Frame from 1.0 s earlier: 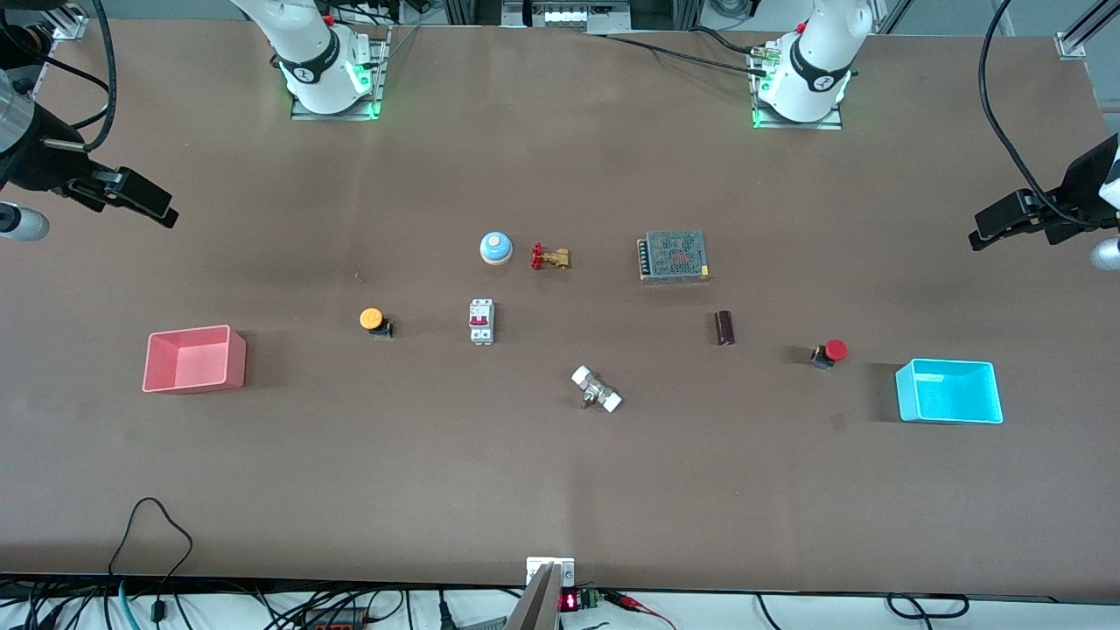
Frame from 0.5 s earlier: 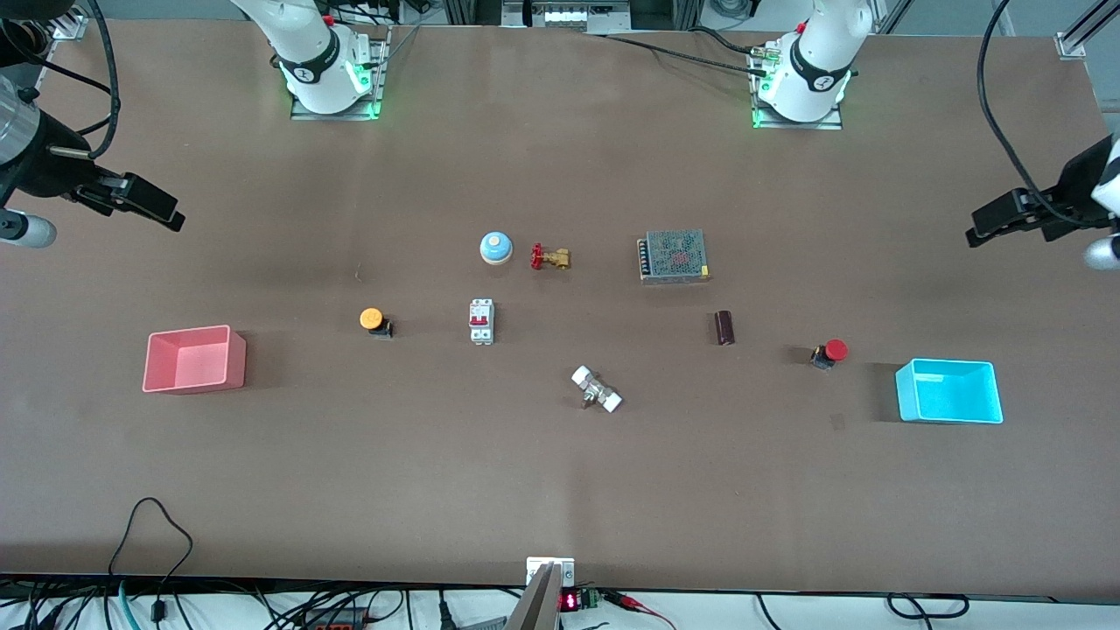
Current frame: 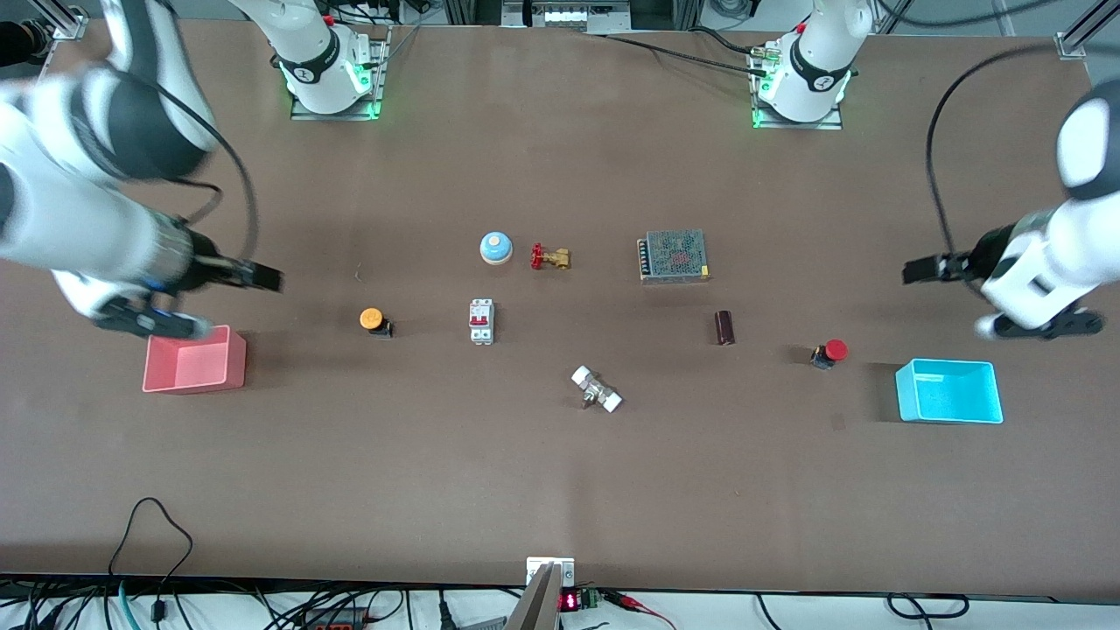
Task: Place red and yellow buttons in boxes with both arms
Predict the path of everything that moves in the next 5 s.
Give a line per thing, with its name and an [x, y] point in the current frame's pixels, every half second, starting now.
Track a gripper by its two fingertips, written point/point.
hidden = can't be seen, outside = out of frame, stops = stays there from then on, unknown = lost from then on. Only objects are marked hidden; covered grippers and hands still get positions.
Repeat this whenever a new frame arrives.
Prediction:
yellow button: [375, 322] [375, 322] [375, 322] [375, 322] [375, 322] [375, 322] [375, 322] [357, 328] [296, 337] [210, 347] [175, 353]
red button: [829, 353] [829, 353] [829, 353] [829, 353] [841, 356] [854, 358] [866, 360] [938, 349] [967, 358] [966, 380] [956, 389]
robot's left gripper: [904, 278]/[963, 275] [854, 329]/[905, 329] [831, 350]/[878, 359] [811, 342]/[855, 353] [811, 344]/[853, 356] [821, 347]/[838, 352] [848, 353]/[865, 357] [956, 337]/[975, 338] [967, 352]/[985, 353] [964, 377]/[982, 378] [948, 384]/[965, 384]
robot's right gripper: [221, 278]/[277, 286] [305, 318]/[355, 321] [332, 318]/[379, 319] [334, 322]/[382, 321] [343, 322]/[389, 321] [351, 324]/[396, 322] [363, 325]/[390, 324] [366, 328]/[386, 327] [231, 333]/[255, 332] [157, 341]/[180, 339] [170, 352]/[191, 349]

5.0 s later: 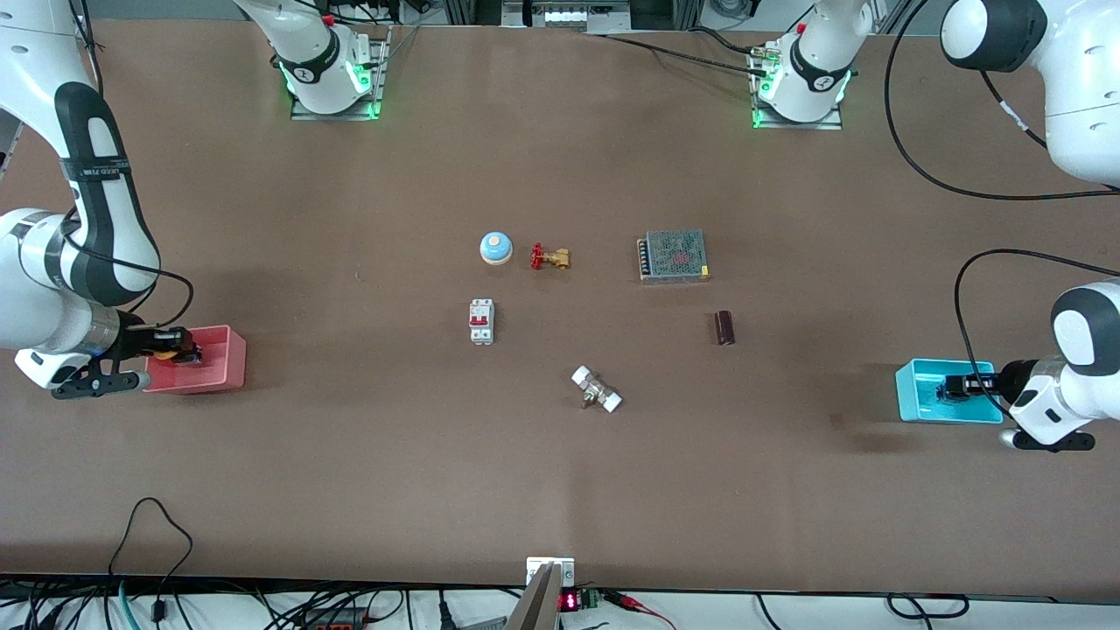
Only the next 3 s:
robot's left gripper: [948, 384]/[965, 384] [940, 387]/[956, 388] [937, 388]/[956, 388] [946, 397]/[995, 400] [972, 369]/[1036, 377] [982, 276]/[1051, 274] [979, 235]/[1050, 232]
robot's right gripper: [170, 352]/[191, 349] [186, 352]/[206, 349] [181, 352]/[210, 349] [149, 358]/[198, 350] [88, 298]/[154, 286] [92, 226]/[160, 217] [96, 218]/[164, 210]

